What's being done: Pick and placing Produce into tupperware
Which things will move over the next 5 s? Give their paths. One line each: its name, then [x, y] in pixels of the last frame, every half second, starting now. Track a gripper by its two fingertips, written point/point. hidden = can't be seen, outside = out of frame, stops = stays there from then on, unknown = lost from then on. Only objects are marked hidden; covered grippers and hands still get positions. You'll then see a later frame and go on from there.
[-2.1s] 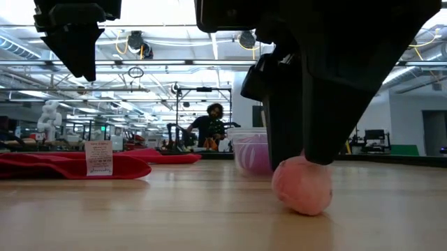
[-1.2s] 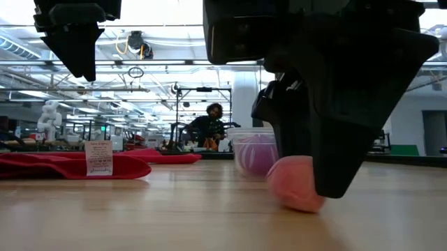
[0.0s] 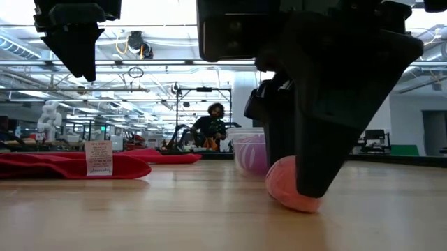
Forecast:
pink plush peach: [294, 184] [293, 183] [293, 183] [292, 182] [299, 158] [305, 135] [284, 66] [249, 45] [265, 89] [275, 113] [274, 121]
robot's right gripper: [296, 198]/[273, 200] [290, 197]/[272, 199] [288, 198]/[275, 199] [296, 199]/[281, 201] [303, 197]/[286, 200] [307, 147]/[287, 158] [291, 70]/[278, 87] [251, 51]/[244, 59] [267, 96]/[260, 99] [279, 121]/[272, 121] [278, 121]/[270, 121]

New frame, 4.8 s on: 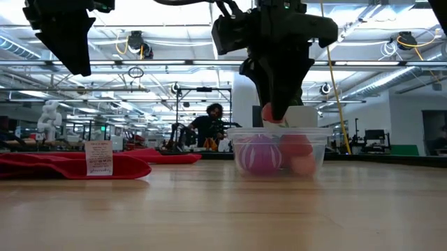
pink plush peach: [274, 113] [275, 132] [276, 141] stops
robot's left gripper: [78, 75]/[88, 77] [78, 75]/[88, 77] [78, 75]/[88, 77] [87, 61]/[98, 58] outside [110, 16]/outside [117, 49]/[110, 19] [146, 65]/[140, 38] [154, 41]/[147, 11] [127, 51]/[109, 19] [130, 66]/[116, 40]
robot's right gripper: [279, 121]/[271, 121] [276, 121]/[266, 121] [266, 88]/[260, 90] outside outside outside outside outside outside outside outside

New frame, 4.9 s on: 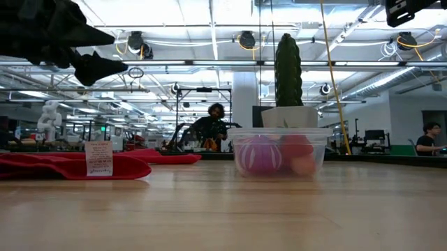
robot's left gripper: [128, 65]/[113, 37] [135, 72]/[125, 47] [134, 78]/[122, 54] [135, 80]/[126, 57] [129, 70]/[117, 44] [122, 65]/[109, 38] [122, 65]/[113, 39] [122, 69]/[116, 38] stops
robot's right gripper: outside outside outside outside outside outside [396, 10]/[372, 23] [392, 51]/[368, 61] [392, 51]/[368, 64] stops

